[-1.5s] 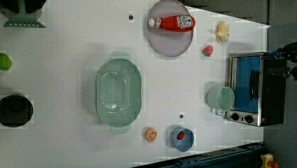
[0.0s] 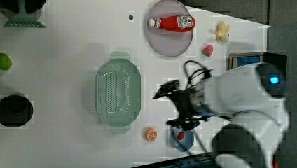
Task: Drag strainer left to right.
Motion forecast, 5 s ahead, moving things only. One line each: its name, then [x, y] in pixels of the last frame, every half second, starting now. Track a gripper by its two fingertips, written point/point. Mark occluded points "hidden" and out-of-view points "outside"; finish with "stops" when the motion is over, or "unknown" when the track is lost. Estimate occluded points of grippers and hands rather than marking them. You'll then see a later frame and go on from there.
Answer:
green strainer: [119, 93] [119, 93] [122, 95] [141, 91] [145, 88] [151, 86] [168, 82] [183, 84] [192, 85] stops
black robot gripper: [152, 98]/[166, 123] [129, 89]/[136, 114] [125, 93]/[131, 115] [136, 83]/[138, 104] [141, 82]/[142, 103] [153, 84]/[155, 104] [172, 80]/[173, 100] [186, 79]/[187, 98] [196, 80]/[197, 98] [199, 79]/[200, 98] [201, 80]/[205, 99]

